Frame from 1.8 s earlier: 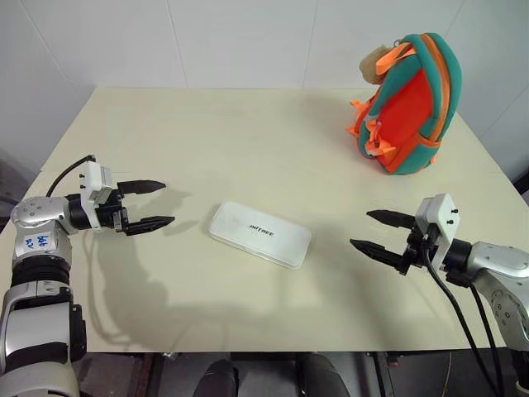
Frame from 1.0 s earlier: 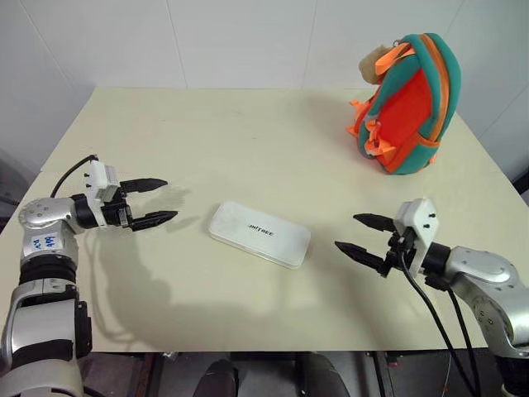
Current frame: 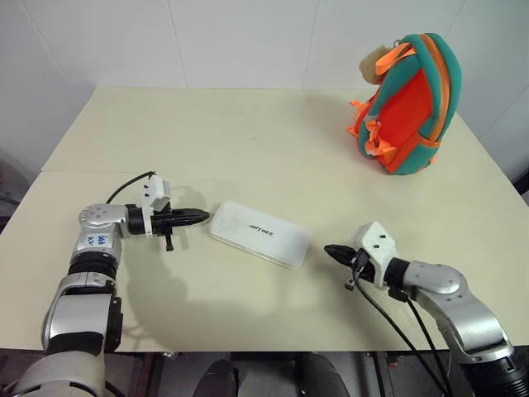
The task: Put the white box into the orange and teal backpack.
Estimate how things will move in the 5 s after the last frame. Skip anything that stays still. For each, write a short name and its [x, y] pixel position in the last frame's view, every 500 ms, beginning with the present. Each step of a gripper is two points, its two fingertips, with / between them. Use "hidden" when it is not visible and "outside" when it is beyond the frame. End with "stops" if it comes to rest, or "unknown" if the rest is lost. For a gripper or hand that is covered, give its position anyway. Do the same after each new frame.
white box: [260, 235] [260, 235] [260, 235] [260, 241] [262, 248] [263, 249] [264, 249] [264, 249] [264, 249] [262, 249] [259, 250]
left gripper: [209, 214]/[209, 216] [212, 214]/[212, 216] [214, 216]/[214, 219] [209, 236]/[209, 238] [210, 247]/[209, 250] [212, 246]/[211, 249] [199, 233]/[198, 235] [188, 207]/[198, 221] [191, 208]/[207, 221] [201, 225]/[214, 231] [212, 239]/[222, 240]
right gripper: [325, 246]/[324, 249] [314, 249]/[313, 251] [310, 247]/[309, 249] [311, 244]/[311, 247] [314, 248]/[314, 250] [317, 255]/[316, 257] [334, 240]/[332, 244] [344, 227]/[334, 245] [340, 222]/[323, 250] [332, 221]/[316, 248] [326, 219]/[311, 247]

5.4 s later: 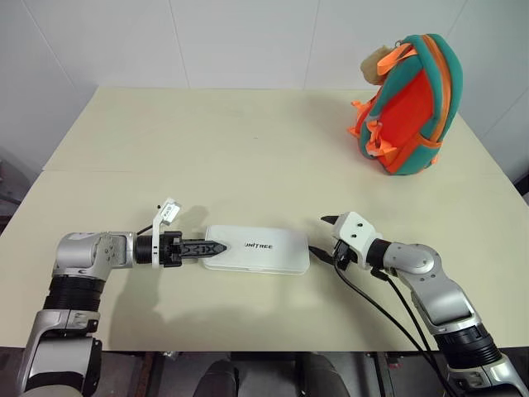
white box: [256, 250] [257, 244] [259, 239] [260, 203] [260, 191] [259, 196] [259, 201] [257, 201] stops
orange and teal backpack: [408, 106] [408, 106] [408, 106] [408, 106] [405, 104] [400, 102] [394, 99] [390, 99] [388, 96] [387, 100] [381, 121]
tan plush zipper charm: [377, 65] [377, 65] [377, 65] [377, 65] [373, 64] [368, 63] [362, 61] [359, 62] [359, 60] [360, 62] [350, 79]
left gripper: [222, 251]/[227, 247] [227, 241]/[232, 237] [231, 232]/[235, 227] [231, 200]/[234, 196] [231, 190]/[233, 186] [230, 195]/[232, 190] stops
right gripper: [321, 218]/[308, 246] [321, 218]/[308, 246] [322, 218]/[310, 247] [368, 173]/[342, 186] [399, 146]/[367, 153] [419, 133]/[386, 138] [439, 119]/[406, 124] [425, 115]/[408, 119] [417, 112]/[411, 114] [411, 118]/[404, 120] [406, 144]/[397, 146]

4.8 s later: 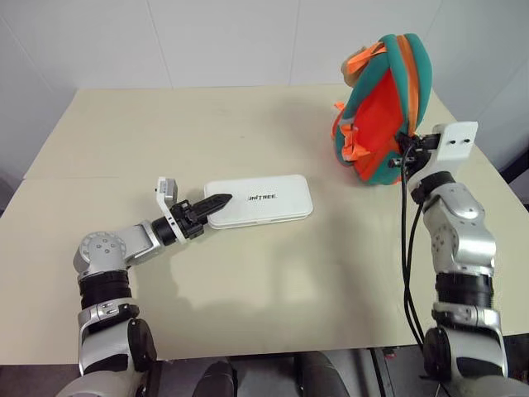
white box: [258, 201] [251, 194] [236, 199] [226, 198] [231, 195] [241, 193] [233, 201] [233, 202] [234, 201] [233, 202] [227, 197]
orange and teal backpack: [384, 110] [377, 138] [383, 164] [386, 170] [394, 179] [393, 179] [399, 179] [392, 176] [389, 175] [387, 173] [381, 173]
tan plush zipper charm: [359, 69] [338, 92] [331, 119] [333, 123] [337, 130] [337, 130] [341, 130] [343, 127] [341, 124] [337, 122] [325, 127]
left gripper: [231, 199]/[232, 195] [223, 192]/[225, 187] [206, 195]/[208, 191] [197, 195]/[198, 190] [202, 192]/[203, 187] [212, 189]/[213, 184] [204, 198]/[206, 194] [205, 200]/[206, 195] [205, 199]/[207, 194] [205, 200]/[206, 195] [199, 196]/[200, 191]
right gripper: [404, 132]/[397, 135] [408, 161]/[398, 163] [424, 199]/[414, 203] [427, 207]/[417, 212] [460, 213]/[414, 228] [407, 265]/[379, 289] [348, 218]/[321, 239] [349, 184]/[318, 198] [354, 173]/[325, 183] [352, 161]/[327, 166] [338, 159]/[318, 163]

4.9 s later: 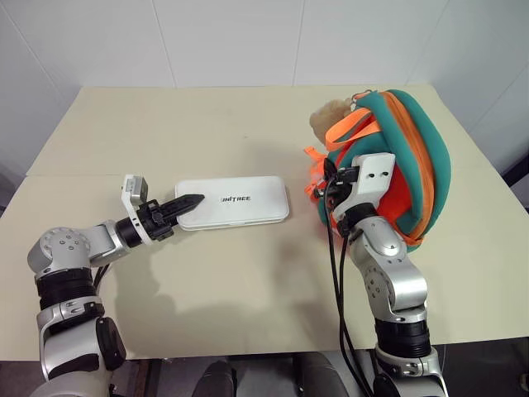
white box: [231, 203] [208, 173] [182, 165] [189, 165] [175, 159] [196, 169] [222, 172] [260, 173] [302, 189] hidden hidden
orange and teal backpack: [384, 173] [369, 175] [354, 190] [343, 207] [341, 204] [343, 202] [347, 202] [349, 201] [349, 200] [351, 202] [347, 204]
tan plush zipper charm: [332, 123] [295, 142] [264, 179] [260, 212] [263, 215] [264, 213] [267, 214] [269, 212] [267, 211] [273, 213] [270, 219]
left gripper: [203, 201]/[205, 196] [180, 175]/[181, 170] [156, 166]/[156, 160] [161, 166]/[162, 160] [142, 162]/[142, 156] [159, 171]/[160, 167] [185, 163]/[189, 169] [225, 155]/[229, 170] [280, 170]/[282, 183] [305, 180]/[307, 192] [313, 179]/[310, 204]
right gripper: [345, 156]/[326, 158] [309, 174]/[288, 182] [303, 213]/[289, 226] [327, 244]/[320, 260] [334, 241]/[328, 256] [333, 236]/[326, 250] [330, 234]/[324, 248] [327, 234]/[320, 248] [322, 232]/[315, 246] [317, 232]/[310, 245] [313, 232]/[306, 245]

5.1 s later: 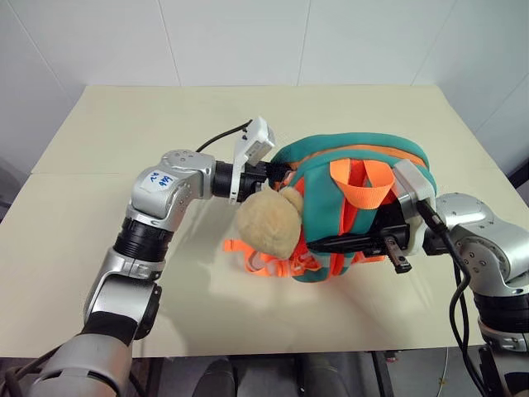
orange and teal backpack: [346, 204] [329, 203] [322, 202] [320, 202] [316, 199] [315, 195] [312, 194] [308, 192] [300, 195] stops
tan plush zipper charm: [269, 221] [261, 229] [258, 225] [255, 222] [262, 218] [259, 206] [238, 188] [211, 186] [193, 214] [202, 238] [210, 250]
left gripper: [314, 178]/[310, 207] [289, 178]/[281, 212] [235, 144]/[233, 184] [244, 177]/[247, 218] [249, 201]/[263, 237] [255, 207]/[266, 234] [234, 192]/[241, 203] [209, 190]/[213, 201] [192, 218]/[194, 227] [201, 240]/[202, 249] [208, 253]/[209, 262]
right gripper: [312, 232]/[306, 245] [312, 231]/[305, 244] [311, 230]/[304, 243] [308, 229]/[301, 242] [303, 223]/[296, 236] [300, 213]/[293, 225] [300, 208]/[293, 218] [313, 197]/[305, 206] [315, 202]/[307, 211] [315, 202]/[307, 211] [316, 206]/[308, 216]

